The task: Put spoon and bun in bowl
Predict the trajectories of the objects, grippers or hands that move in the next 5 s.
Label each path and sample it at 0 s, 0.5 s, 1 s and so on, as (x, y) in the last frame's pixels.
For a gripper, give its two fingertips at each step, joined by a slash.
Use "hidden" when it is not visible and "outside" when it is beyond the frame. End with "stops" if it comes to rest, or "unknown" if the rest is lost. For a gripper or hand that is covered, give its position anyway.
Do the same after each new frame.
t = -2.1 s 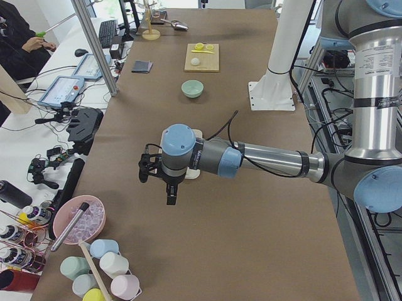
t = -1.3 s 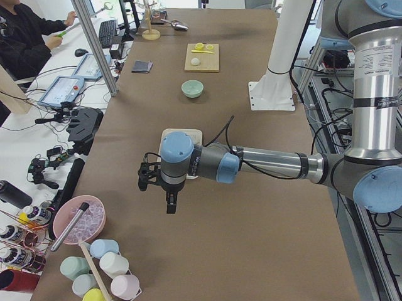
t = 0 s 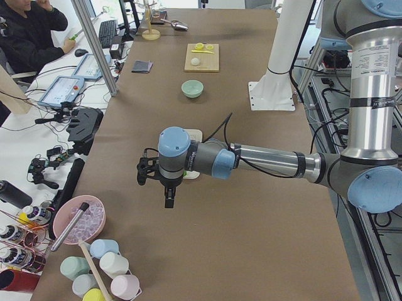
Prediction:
white spoon: hidden hidden hidden (184, 148) (184, 148) (184, 148) (184, 148) (184, 148) (183, 142) (182, 132) (180, 122)
left gripper: (169, 208)/(170, 206) (167, 190)/(167, 187) (164, 171)/(165, 169) (163, 155)/(165, 153) (172, 153)/(174, 150) (181, 150)/(183, 148) (187, 148)/(189, 146) (188, 149)/(189, 147) (187, 143)/(188, 142) (185, 133)/(186, 131) (183, 123)/(184, 121)
right gripper: (203, 8)/(203, 7) (202, 8)/(202, 7) (202, 8)/(202, 7) (202, 8)/(202, 7) (201, 10)/(201, 9) (200, 12)/(200, 10) (199, 13)/(199, 12) (198, 15)/(199, 13) (197, 17)/(198, 15) (196, 20)/(196, 18) (194, 23)/(195, 21)

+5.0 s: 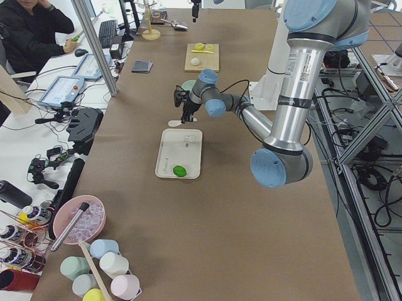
white spoon: (180, 122) (179, 102) (179, 93) (179, 92) (180, 92) (190, 87) (198, 84) (198, 84) (198, 86) stops
left gripper: (183, 123)/(184, 121) (182, 102)/(183, 100) (182, 93)/(183, 91) (182, 93)/(184, 91) (183, 92)/(184, 90) (193, 88)/(194, 86) (200, 85)/(201, 83) (198, 85)/(200, 83) (194, 85)/(196, 83) (190, 86)/(191, 84) (178, 99)/(180, 97)
right gripper: (194, 23)/(195, 21) (195, 38)/(196, 36) (194, 47)/(195, 45) (192, 51)/(193, 49) (190, 55)/(190, 53) (186, 57)/(186, 55) (183, 58)/(183, 56) (183, 60)/(183, 58) (184, 64)/(185, 62) (185, 67)/(186, 65) (189, 75)/(190, 73)

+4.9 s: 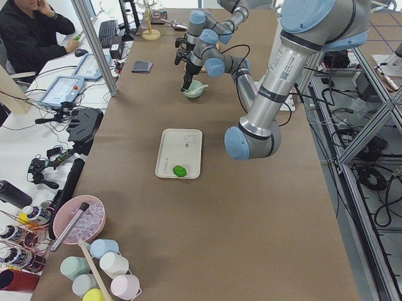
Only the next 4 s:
left gripper: (182, 92)/(184, 90) (169, 115)/(171, 113) (165, 125)/(166, 124) (153, 149)/(155, 146) (140, 176)/(142, 174) (151, 197)/(152, 194) (159, 207)/(160, 204) (166, 209)/(166, 206) (172, 211)/(172, 208)
right gripper: (188, 72)/(188, 70) (192, 79)/(192, 78) (188, 73)/(188, 71) (183, 51)/(183, 49) (179, 22)/(179, 20) outside outside outside (191, 6)/(192, 5)

